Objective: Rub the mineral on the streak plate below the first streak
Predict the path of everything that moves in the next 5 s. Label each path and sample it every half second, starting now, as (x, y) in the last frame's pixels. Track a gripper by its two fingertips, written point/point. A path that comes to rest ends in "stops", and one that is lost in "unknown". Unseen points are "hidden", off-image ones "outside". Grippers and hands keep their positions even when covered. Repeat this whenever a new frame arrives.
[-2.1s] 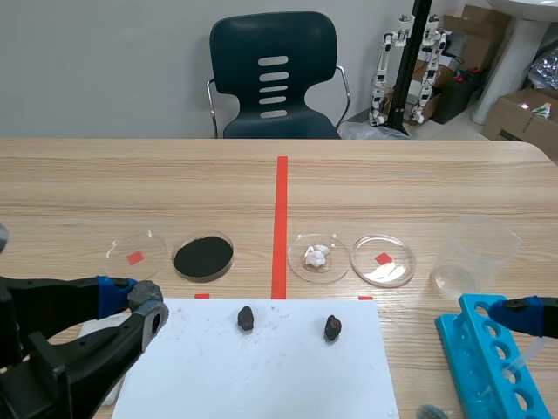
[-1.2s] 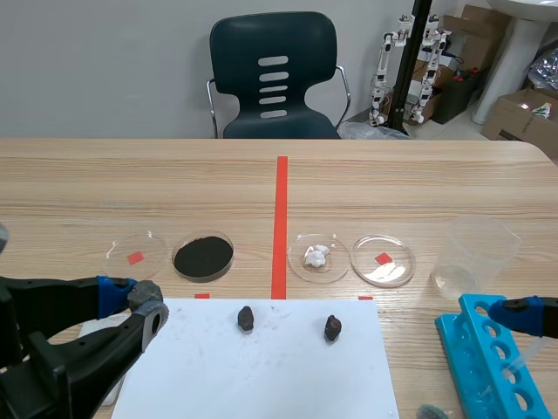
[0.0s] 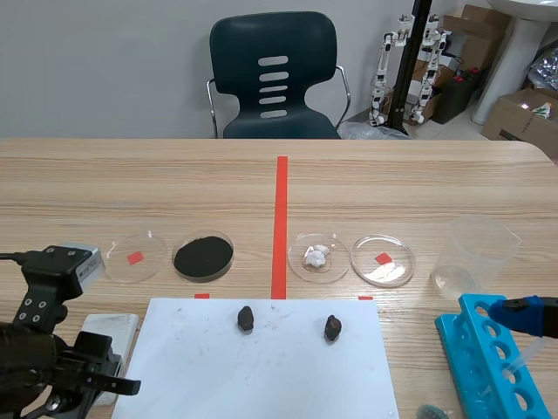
robot's left gripper: (99, 364)/(114, 366) (84, 360)/(99, 361) (75, 365)/(90, 366) (90, 371)/(104, 372) (86, 374)/(101, 374) (96, 374)/(110, 374) (115, 376)/(129, 376) (67, 362)/(82, 362) (61, 364)/(76, 365) (67, 372)/(81, 373) (106, 372)/(119, 372)

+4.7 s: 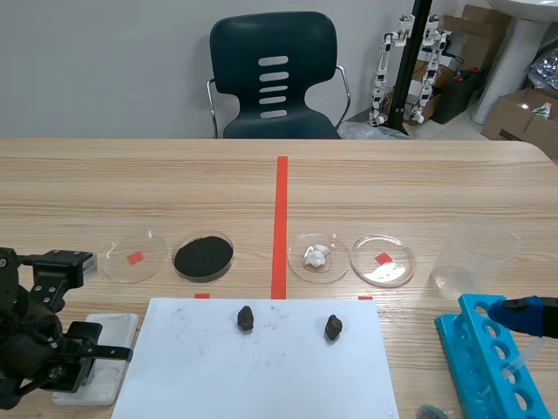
gray mineral rock: hidden hidden hidden hidden hidden hidden hidden hidden (57, 251) (109, 266) (143, 285)
robot's left gripper: (70, 373)/(85, 373) (98, 370)/(112, 370) (76, 367)/(90, 367) (69, 368)/(84, 368) (97, 370)/(111, 370) (62, 367)/(76, 368) (24, 361)/(40, 362) outside/(3, 298) (45, 251)/(62, 255) (135, 292)/(149, 303) (138, 290)/(152, 301)

